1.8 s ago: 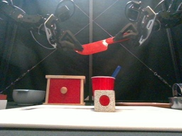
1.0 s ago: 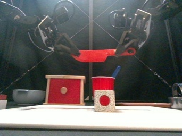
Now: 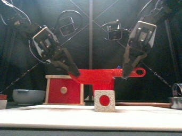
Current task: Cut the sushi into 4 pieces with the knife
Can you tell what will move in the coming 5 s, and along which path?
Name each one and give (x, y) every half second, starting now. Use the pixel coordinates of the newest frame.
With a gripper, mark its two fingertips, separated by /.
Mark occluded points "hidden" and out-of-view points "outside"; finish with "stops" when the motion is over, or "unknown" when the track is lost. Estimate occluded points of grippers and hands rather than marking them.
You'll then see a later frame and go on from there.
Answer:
red plastic knife: (105, 76) (111, 83) (110, 84) (110, 85) (109, 90) (112, 99) (111, 99) (109, 99) (105, 82) (107, 80) (110, 82)
robot's left gripper: (73, 67)/(72, 65) (77, 75)/(76, 73) (75, 78)/(74, 76) (74, 80)/(73, 78) (72, 83)/(71, 81) (71, 95)/(69, 94) (72, 95)/(71, 95) (74, 95)/(73, 95) (74, 75)/(73, 74) (74, 72)/(72, 70) (74, 74)/(72, 72)
robot's right gripper: (125, 70)/(125, 71) (130, 78)/(130, 79) (129, 79)/(129, 79) (130, 79)/(129, 79) (130, 83)/(130, 83) (135, 94)/(134, 95) (131, 94)/(131, 95) (127, 94)/(127, 94) (123, 77)/(123, 78) (127, 73)/(127, 74) (132, 77)/(131, 78)

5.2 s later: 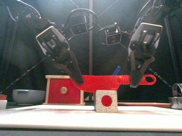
red plastic knife: (111, 83) (111, 82) (111, 82) (111, 88) (111, 97) (113, 99) (113, 99) (111, 99) (109, 84) (110, 81) (113, 81)
robot's left gripper: (74, 75)/(73, 73) (74, 74)/(73, 72) (74, 75)/(72, 73) (73, 76)/(71, 74) (71, 86)/(69, 84) (70, 94)/(68, 93) (71, 94)/(69, 94) (74, 94)/(72, 94) (76, 81)/(75, 80) (74, 62)/(72, 60) (72, 72)/(70, 70)
robot's right gripper: (132, 78)/(132, 79) (131, 76)/(131, 77) (132, 77)/(131, 78) (132, 79)/(131, 79) (134, 87)/(133, 87) (135, 93)/(135, 93) (134, 93)/(133, 94) (130, 94)/(130, 94) (126, 83)/(126, 84) (132, 69)/(131, 70) (136, 74)/(135, 75)

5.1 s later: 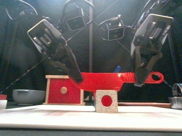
red plastic knife: (114, 81) (114, 80) (115, 80) (115, 80) (113, 86) (114, 95) (115, 99) (115, 99) (114, 98) (109, 94) (107, 87)
robot's left gripper: (73, 72)/(70, 70) (72, 73)/(69, 71) (70, 74)/(67, 72) (70, 75)/(67, 72) (67, 82)/(64, 80) (65, 91)/(62, 90) (65, 96)/(62, 95) (69, 97)/(67, 96) (72, 95)/(70, 94) (74, 82)/(71, 80) (82, 67)/(77, 57)
robot's right gripper: (137, 75)/(136, 76) (138, 75)/(137, 76) (138, 75)/(137, 76) (138, 75)/(137, 76) (138, 80)/(137, 81) (140, 88)/(139, 89) (143, 93)/(142, 94) (139, 94)/(138, 94) (137, 93)/(136, 94) (132, 87)/(131, 88) (133, 82)/(132, 83)

